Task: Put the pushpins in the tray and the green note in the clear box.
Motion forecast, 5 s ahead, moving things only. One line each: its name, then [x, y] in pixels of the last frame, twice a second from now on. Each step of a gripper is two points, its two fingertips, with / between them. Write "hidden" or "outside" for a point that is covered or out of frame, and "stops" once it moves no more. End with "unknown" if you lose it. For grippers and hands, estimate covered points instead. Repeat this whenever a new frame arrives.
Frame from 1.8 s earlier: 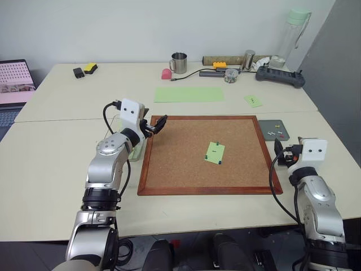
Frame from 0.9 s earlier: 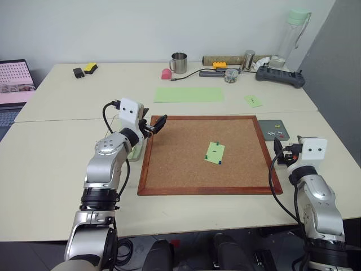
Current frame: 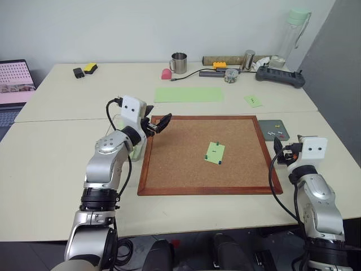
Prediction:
green pushpin: [217, 143] [217, 143] [217, 143] [218, 143] [218, 143] [217, 143] [217, 143] [216, 143] [216, 143] [216, 139] [239, 123]
left gripper: [154, 106]/[171, 114] [160, 118]/[178, 127] [162, 141]/[179, 151] [168, 153]/[183, 165] [179, 157]/[185, 163] [187, 163]/[188, 164] [190, 166]/[191, 167] stops
right gripper: [275, 136]/[298, 135] [258, 129]/[278, 124] [234, 137]/[248, 127] [217, 146]/[228, 134] [210, 147]/[221, 135] [212, 147]/[223, 135] [211, 146]/[222, 135] [210, 143]/[217, 137] [212, 142]/[215, 139] [213, 138]/[214, 136] [236, 122]/[238, 120]

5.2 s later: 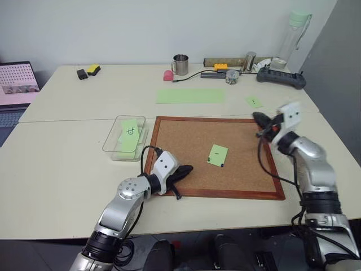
green pushpin: [255, 115] hidden hidden [275, 130] stops
blue pushpin: [222, 165] [222, 165] [221, 165] [221, 165] [221, 165] [218, 165] [216, 147] [260, 128] [276, 124] [274, 128] [272, 132]
right gripper: [252, 114]/[254, 112] [276, 121]/[278, 120] [251, 141]/[258, 132] [221, 164]/[231, 147] [209, 171]/[217, 157] [214, 164]/[215, 162] [213, 147]/[214, 145] [258, 127]/[259, 125] [275, 121]/[279, 120] [275, 122]/[287, 119] [275, 122]/[294, 119]

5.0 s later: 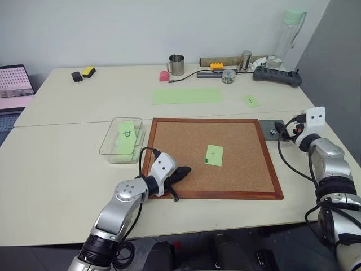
green note: [214, 155] [212, 155] [212, 155] [212, 155] [213, 154] [221, 149] [218, 150] [207, 152] [202, 151] stops
green pushpin: [206, 160] [205, 160] [205, 160] [204, 159] [205, 158] [212, 158] [210, 163] [200, 169] [195, 170] [196, 169] [200, 158]
left gripper: [190, 168]/[191, 169] [188, 168]/[189, 170] [188, 168]/[189, 170] [188, 168]/[189, 170] [189, 168]/[190, 170] [193, 163]/[194, 165] [202, 153]/[204, 155] [208, 151]/[209, 153] [206, 150]/[207, 152] stops
right gripper: [275, 122]/[294, 119] [222, 149]/[235, 134] [202, 161]/[211, 146] [200, 160]/[204, 153] [201, 159]/[203, 156] [209, 158]/[209, 156] [207, 164]/[208, 162] [197, 171]/[197, 168] [193, 172]/[193, 168] [193, 171]/[193, 168] [198, 159]/[199, 156]

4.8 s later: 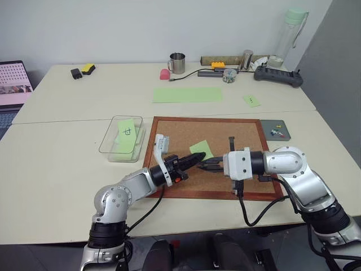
green note: [202, 152] [201, 155] [214, 151] [217, 149] [215, 148] [215, 147] [214, 147] [198, 131] [165, 112] [148, 125] [132, 137]
green pushpin: [199, 165] [202, 147] [257, 128] [274, 120] [271, 120] [270, 125] [270, 130] hidden hidden hidden hidden
left gripper: [205, 152]/[206, 154] [204, 152]/[204, 154] [217, 149]/[218, 151] [221, 148]/[221, 150] [219, 146]/[220, 148] [218, 146]/[219, 147] [218, 146]/[219, 147] [200, 129]/[201, 131] [165, 107]/[170, 108] [142, 109]/[155, 110] [119, 111]/[140, 111]
right gripper: [197, 167]/[197, 163] [199, 147]/[200, 145] [254, 127]/[256, 125] [271, 119]/[273, 117] [268, 118]/[270, 117] [267, 123]/[269, 122] [267, 126]/[275, 123] [257, 122]/[271, 110] [233, 126]/[247, 106] [223, 126]/[236, 106] [212, 126]/[225, 105]

